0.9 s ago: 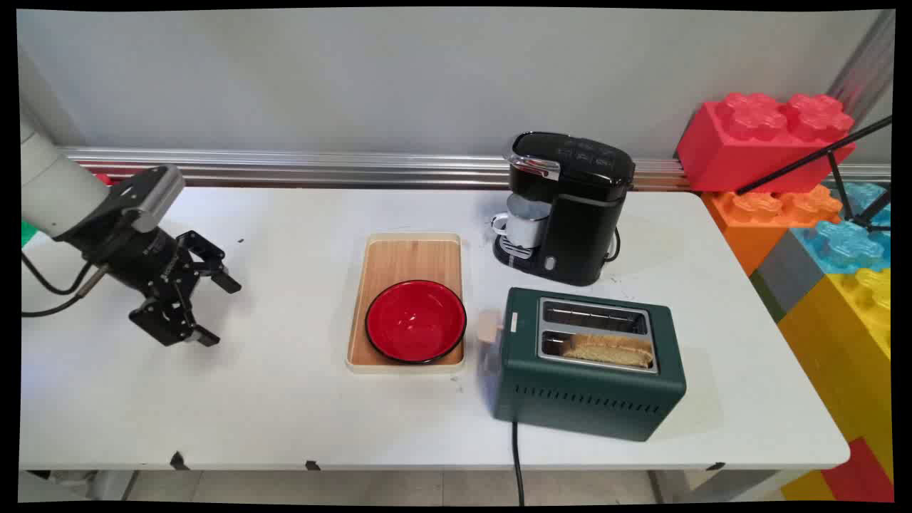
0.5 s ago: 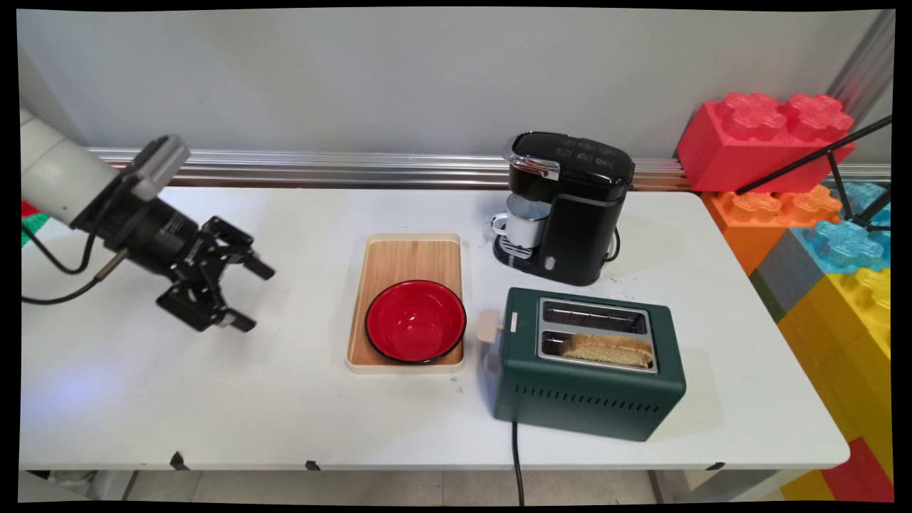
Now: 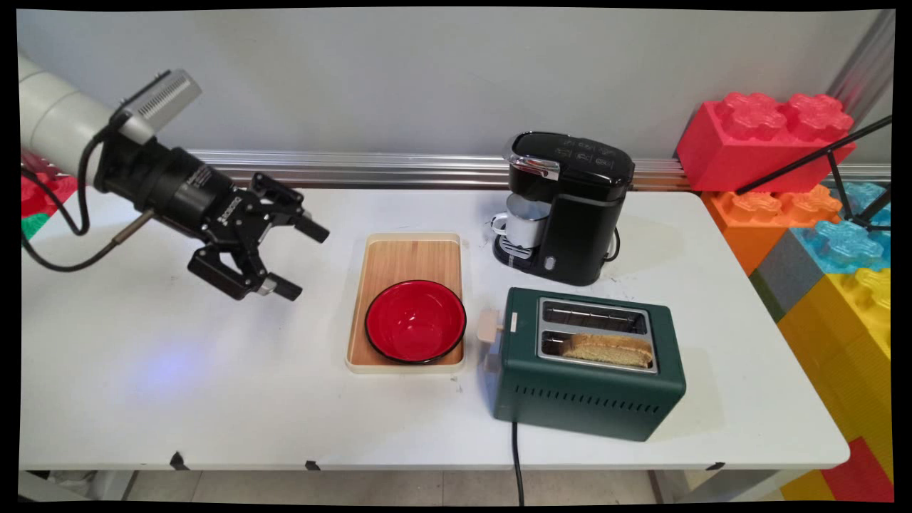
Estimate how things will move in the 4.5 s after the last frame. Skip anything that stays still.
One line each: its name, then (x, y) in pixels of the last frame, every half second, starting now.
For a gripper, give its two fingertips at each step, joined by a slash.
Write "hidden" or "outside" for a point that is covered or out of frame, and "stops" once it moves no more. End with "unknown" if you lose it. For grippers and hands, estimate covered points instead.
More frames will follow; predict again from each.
beige toaster lever: (487, 326) (487, 326) (487, 326) (487, 326) (487, 326) (487, 326) (487, 326) (486, 329) (485, 336) (485, 345)
black robot gripper: (325, 237)/(298, 295) (354, 243)/(335, 283) (383, 250)/(372, 271) (418, 264)/(412, 273) (457, 288)/(451, 296) (479, 303)/(473, 312) (491, 310)/(486, 318) (497, 315)/(491, 324) (497, 322)/(491, 331) (495, 330)/(489, 339)

